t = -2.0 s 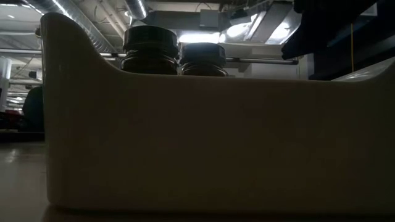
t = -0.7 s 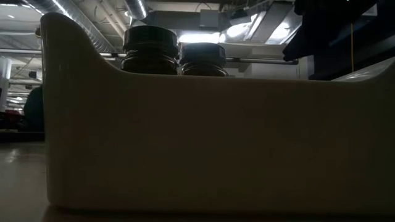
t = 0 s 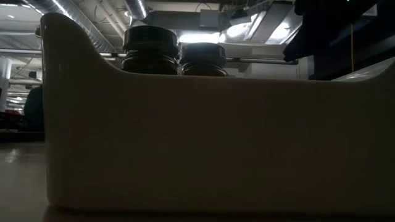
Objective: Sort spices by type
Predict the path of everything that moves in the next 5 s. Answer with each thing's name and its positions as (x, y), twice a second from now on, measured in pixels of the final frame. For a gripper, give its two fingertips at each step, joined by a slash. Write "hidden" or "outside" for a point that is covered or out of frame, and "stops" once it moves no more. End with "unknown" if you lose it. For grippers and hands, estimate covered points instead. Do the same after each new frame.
left gripper: outside outside (69, 52)/(83, 52) (130, 65)/(153, 65) (162, 74)/(183, 74) (175, 89)/(194, 89) (180, 100)/(197, 100) (180, 108)/(194, 108) (182, 108)/(192, 108) (182, 101)/(192, 101) (180, 82)/(190, 82)

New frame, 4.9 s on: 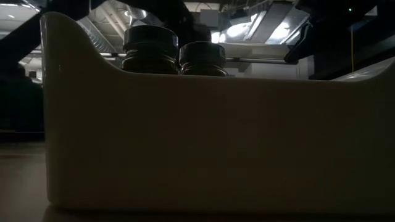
left gripper: (182, 88)/(192, 88) (174, 60)/(184, 60) outside outside outside outside outside outside outside outside outside
right gripper: (285, 62)/(289, 54) (285, 62)/(289, 54) (285, 62)/(289, 54) (286, 62)/(289, 54) (286, 62)/(289, 54) (284, 51)/(288, 44) outside outside outside outside outside

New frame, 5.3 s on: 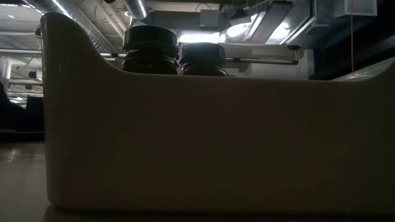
right gripper: outside outside outside outside (273, 14)/(276, 7) (264, 39)/(267, 34) (252, 71)/(255, 67) (244, 95)/(247, 91) (241, 104)/(245, 101) (238, 106)/(244, 101) (247, 94)/(254, 87)

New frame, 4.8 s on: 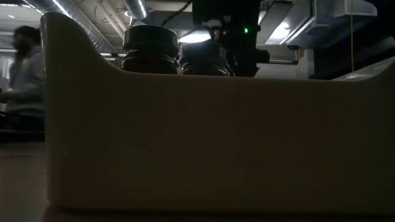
left gripper: outside outside outside (121, 15)/(127, 14) (134, 33)/(142, 30) (137, 35)/(145, 31) (125, 50)/(131, 46) (121, 60)/(126, 55) (123, 59)/(128, 54) stops
right gripper: (237, 104)/(245, 96) (261, 81)/(268, 74) (285, 58)/(291, 52) (299, 47)/(303, 42) (295, 55)/(299, 50) (296, 68)/(300, 64) (295, 94)/(299, 90) (293, 108)/(296, 104) (291, 114)/(294, 110) (288, 120)/(292, 116) (287, 122)/(290, 119)

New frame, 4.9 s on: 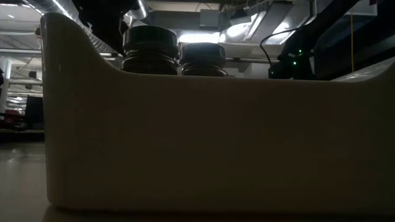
dark spice jar with barcode label: hidden hidden hidden hidden hidden (275, 70) (276, 48) (282, 17) (283, 3) (282, 25) (274, 72)
left gripper: (124, 57)/(129, 53) (124, 57)/(129, 53) (124, 57)/(129, 53) (124, 57)/(129, 53) (124, 57)/(129, 53) (124, 57)/(129, 53) (124, 55)/(129, 51) (129, 50)/(134, 47) (127, 50)/(132, 47) stops
right gripper: (287, 122)/(291, 118) (286, 123)/(289, 121) (286, 123)/(289, 121) (286, 123)/(289, 120) (284, 105)/(287, 103) (281, 71)/(284, 68) (283, 31)/(287, 28) outside outside outside outside

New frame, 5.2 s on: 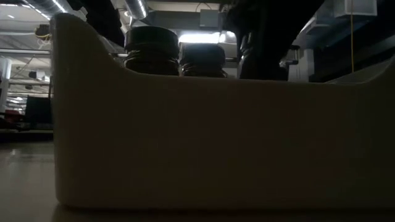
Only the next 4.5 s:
dark spice jar with barcode label: (267, 101) (258, 115) stops
right gripper: (262, 70)/(253, 64) (258, 83)/(248, 75) (265, 65)/(246, 58) (289, 26)/(280, 19) outside outside outside outside outside outside

